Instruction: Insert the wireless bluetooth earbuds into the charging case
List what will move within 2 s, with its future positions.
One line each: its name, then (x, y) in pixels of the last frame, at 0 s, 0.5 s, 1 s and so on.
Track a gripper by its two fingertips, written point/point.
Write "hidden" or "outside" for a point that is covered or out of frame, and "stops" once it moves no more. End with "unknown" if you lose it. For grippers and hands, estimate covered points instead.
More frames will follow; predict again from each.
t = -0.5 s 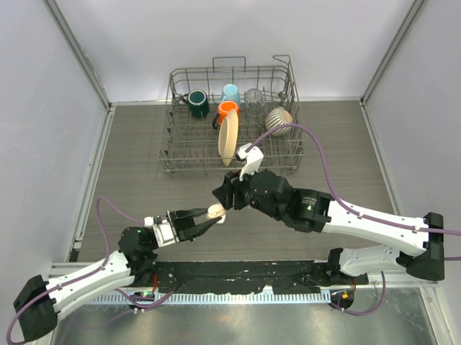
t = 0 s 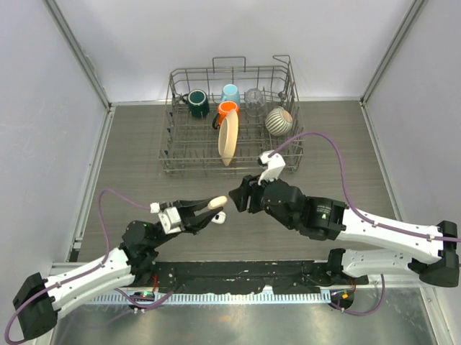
beige earbud charging case: (218, 202) (244, 205) (253, 214) (248, 212) (245, 213)
robot's left gripper: (219, 199)/(222, 206) (243, 206)/(247, 210) (252, 215)/(256, 216) (246, 212)/(252, 213) (231, 206)/(245, 208)
robot's right gripper: (231, 192)/(245, 188) (273, 183)/(288, 186) (279, 183)/(295, 186) (277, 185)/(293, 188) (276, 187)/(294, 190)

